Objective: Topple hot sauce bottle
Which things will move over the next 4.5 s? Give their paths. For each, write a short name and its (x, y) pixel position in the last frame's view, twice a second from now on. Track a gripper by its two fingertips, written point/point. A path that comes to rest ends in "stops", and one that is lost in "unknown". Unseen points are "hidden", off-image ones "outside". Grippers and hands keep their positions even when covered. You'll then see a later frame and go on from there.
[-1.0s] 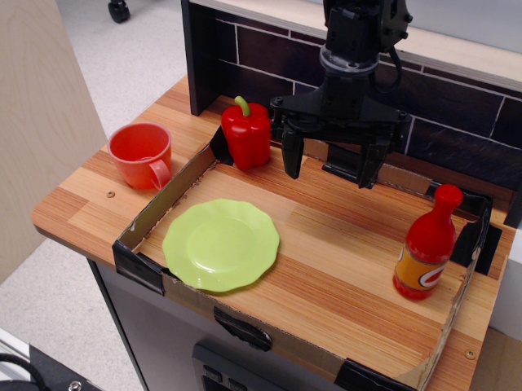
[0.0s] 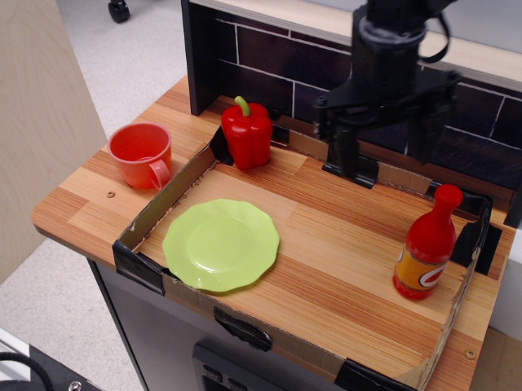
red hot sauce bottle: (427, 248) (427, 248) (428, 248) (431, 247) (432, 244) (400, 266) (371, 296) (376, 303) (384, 305) (388, 305)
black robot gripper: (348, 177)/(422, 161) (398, 191)/(477, 175) (433, 207)/(505, 194) (449, 214)/(502, 205) (453, 208)/(483, 201) (410, 224)/(444, 220) (367, 226)/(400, 226) (362, 242)/(392, 243) (364, 253)/(392, 254) (338, 249)/(402, 250)

